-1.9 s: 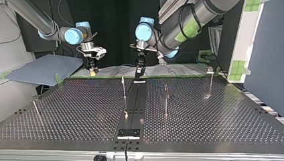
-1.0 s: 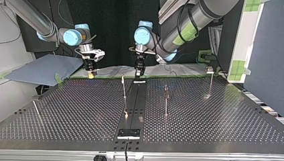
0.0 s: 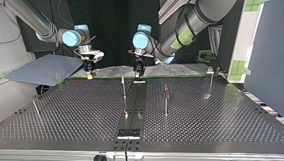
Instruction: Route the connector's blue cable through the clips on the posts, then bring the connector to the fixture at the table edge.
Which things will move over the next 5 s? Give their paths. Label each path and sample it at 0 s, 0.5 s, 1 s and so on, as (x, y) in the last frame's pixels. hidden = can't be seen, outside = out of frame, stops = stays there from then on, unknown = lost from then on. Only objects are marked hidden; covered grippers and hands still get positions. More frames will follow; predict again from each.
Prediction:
small black connector: (93, 75) (91, 76) (91, 76) (90, 80) (88, 83) stops
thin blue cable: (150, 83) (150, 85) (149, 85) (148, 86) (148, 87) stops
robot's left gripper: (137, 76) (137, 79) (137, 81) (138, 84) (139, 87) (139, 87) (137, 86) (135, 82) (131, 76) (127, 71) (125, 70)
robot's right gripper: (91, 76) (90, 77) (90, 77) (89, 82) (86, 86) (86, 86) (87, 86) stops

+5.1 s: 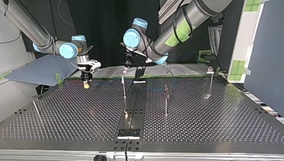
robot's left gripper: (126, 70) (125, 70) (126, 68) (131, 69) (134, 67) (138, 63) (145, 56) (152, 48) (158, 37) stops
robot's right gripper: (88, 85) (88, 84) (88, 84) (88, 84) (88, 84) (88, 84) (88, 84) (88, 84) (89, 84) (89, 84) (82, 85)

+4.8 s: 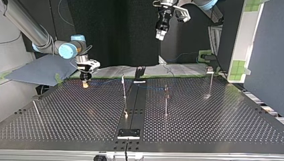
small black connector: (88, 83) (77, 86) (64, 91) (55, 93) (49, 91) (43, 90) (41, 90) (37, 89) (35, 89) (36, 91) (38, 91)
thin blue cable: (146, 88) (140, 86) (135, 84) (131, 82) (128, 81) (126, 80) (125, 80) (123, 79) stops
robot's left gripper: (159, 38) (160, 38) (160, 38) (161, 39) (161, 40) (162, 41) (163, 42) stops
robot's right gripper: (87, 84) (75, 87) (63, 92) (39, 96) (30, 92) (41, 91) (40, 91) (33, 90) (34, 90) (33, 93) (35, 93)

